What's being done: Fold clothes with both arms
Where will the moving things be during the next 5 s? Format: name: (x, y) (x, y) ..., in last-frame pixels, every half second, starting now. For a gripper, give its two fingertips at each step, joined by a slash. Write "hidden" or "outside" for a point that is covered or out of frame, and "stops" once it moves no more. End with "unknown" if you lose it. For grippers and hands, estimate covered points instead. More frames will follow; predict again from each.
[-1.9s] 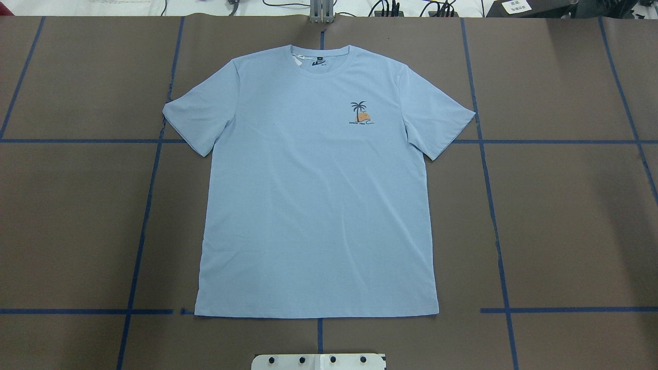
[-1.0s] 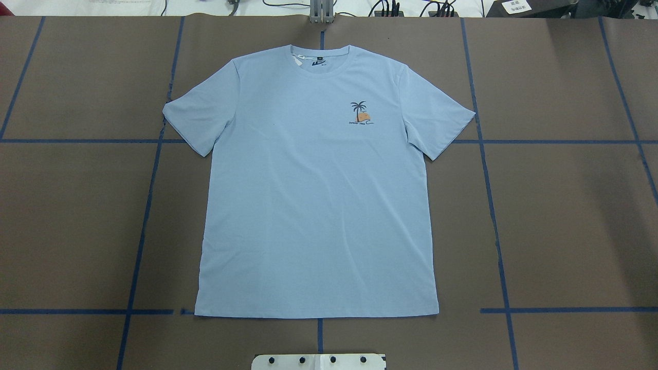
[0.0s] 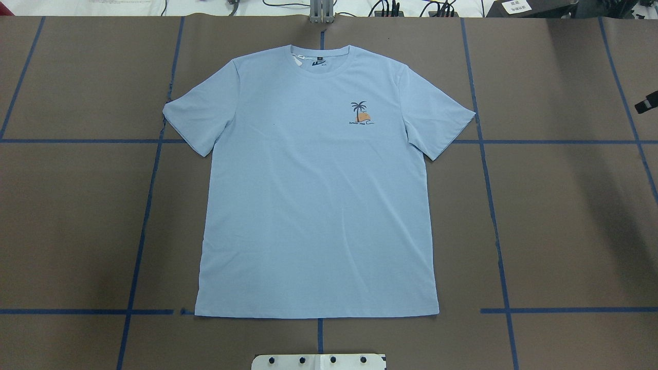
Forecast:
robot's right gripper: (599, 100)/(631, 93) (501, 86)/(533, 85) (463, 104)/(493, 104) (460, 117)/(485, 116) (463, 119)/(483, 118) (467, 118)/(476, 118) (464, 111)/(464, 111) (422, 103)/(422, 103) (379, 104)/(379, 104) (371, 105)/(372, 105) (353, 98)/(376, 100)

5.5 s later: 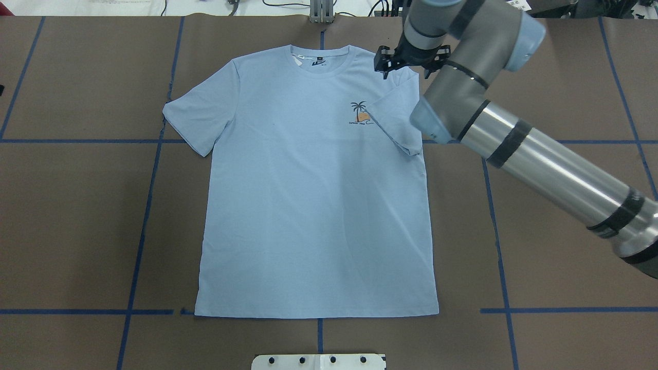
robot's left gripper: outside (51, 78)/(84, 80) (116, 87)/(142, 85) (143, 104)/(169, 102) (158, 110)/(181, 108) (163, 108)/(183, 107) (168, 108)/(180, 107) (185, 102)/(185, 102) (234, 98)/(235, 98) (265, 107)/(266, 107) (263, 111)/(274, 110)
robot's right gripper: (389, 75)/(426, 74) (476, 52)/(513, 45) (491, 53)/(527, 46) stops

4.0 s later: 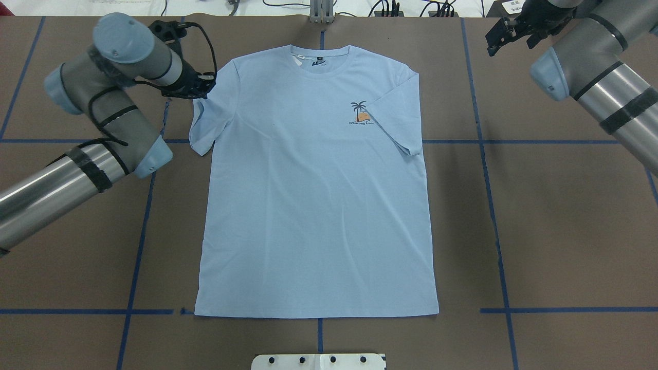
robot's left gripper: (232, 98)/(233, 97) (265, 107)/(265, 107) (263, 111)/(274, 110) (234, 124)/(266, 123) (201, 155)/(236, 154) (178, 214)/(213, 210) (195, 281)/(227, 272) (195, 303)/(221, 295) (192, 304)/(217, 298) (193, 306)/(216, 300) (198, 307)/(215, 302)
robot's right gripper: (491, 53)/(527, 46) (491, 54)/(527, 47) (491, 54)/(527, 47) (469, 74)/(506, 70) (439, 148)/(477, 151) (420, 240)/(461, 249) (420, 280)/(459, 291) stops

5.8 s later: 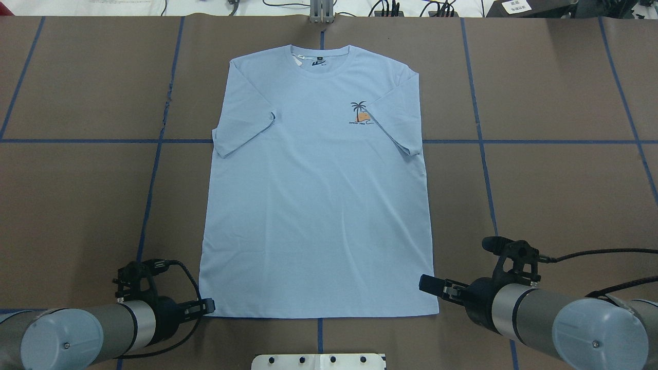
light blue t-shirt: (319, 187) (319, 187) (320, 187) (320, 187) (320, 187) (320, 188) (319, 186) (315, 183) (310, 180) (307, 171) (307, 168)
robot's left gripper: (200, 308)/(213, 305) (209, 307)/(210, 307) (213, 308)/(213, 308) (213, 308)/(214, 308) (213, 309)/(214, 309) (214, 309)/(214, 309) (212, 342)/(212, 342) (191, 341)/(192, 341) (183, 220)/(184, 220) (178, 155)/(178, 155) (187, 131)/(188, 131)
robot's right gripper: (422, 283)/(461, 294) (423, 294)/(461, 311) (427, 299)/(463, 318) (424, 301)/(455, 317) (429, 305)/(442, 312) (433, 307)/(433, 308) (447, 311)/(448, 312) (462, 300)/(463, 300) (435, 213)/(436, 213) (421, 144)/(422, 144) (411, 112)/(412, 112)

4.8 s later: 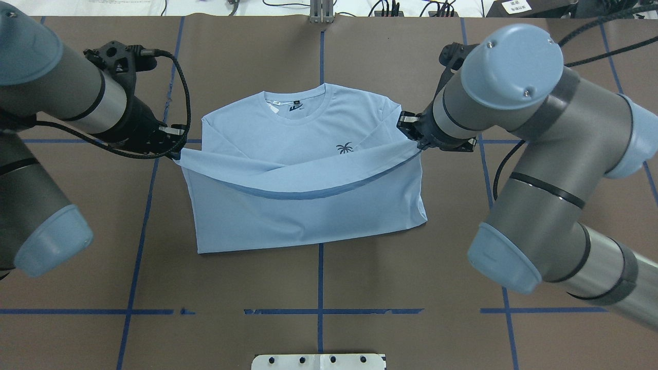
light blue t-shirt: (307, 170) (306, 167) (305, 164) (304, 162) (304, 162) (304, 162) (304, 162) (304, 162) (304, 162) (304, 162) (299, 158)
robot's left gripper: (184, 137)/(184, 137) (193, 125)/(193, 125) (199, 120)/(200, 120) (201, 119)/(201, 119) (188, 126)/(209, 127) (164, 183)/(200, 182) (178, 223)/(208, 220) (187, 232)/(208, 231) (191, 235)/(208, 234) (200, 235)/(200, 235) (188, 215)/(188, 215)
robot's right gripper: (417, 121)/(418, 122) (404, 105)/(405, 105) (404, 105)/(404, 105) (402, 106)/(403, 106) (388, 93)/(417, 99) (385, 90)/(422, 97) stops

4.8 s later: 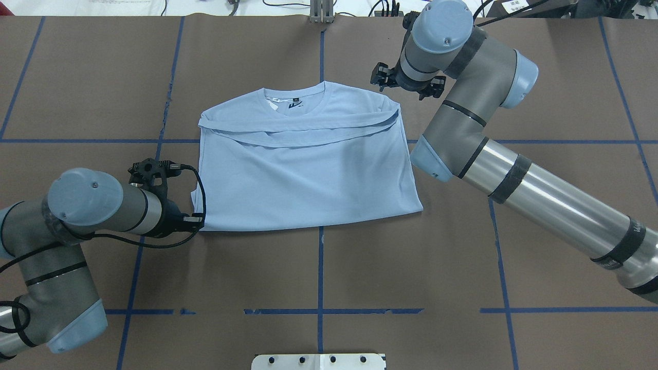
light blue t-shirt: (304, 161) (290, 153) (267, 141) (246, 131) (239, 125) stops
robot's left gripper: (196, 227)/(196, 227) (166, 184)/(166, 184) (138, 126)/(139, 126) (136, 75)/(136, 75) (119, 54)/(135, 59) (107, 59)/(142, 70) (110, 63)/(144, 73) stops
robot's right gripper: (383, 89)/(419, 96) (382, 89)/(418, 97) (382, 89)/(418, 97) (381, 89)/(417, 97) (372, 96)/(408, 104) (329, 114)/(365, 122) (313, 136)/(341, 141) (317, 144)/(340, 148) (319, 147)/(340, 150) stops

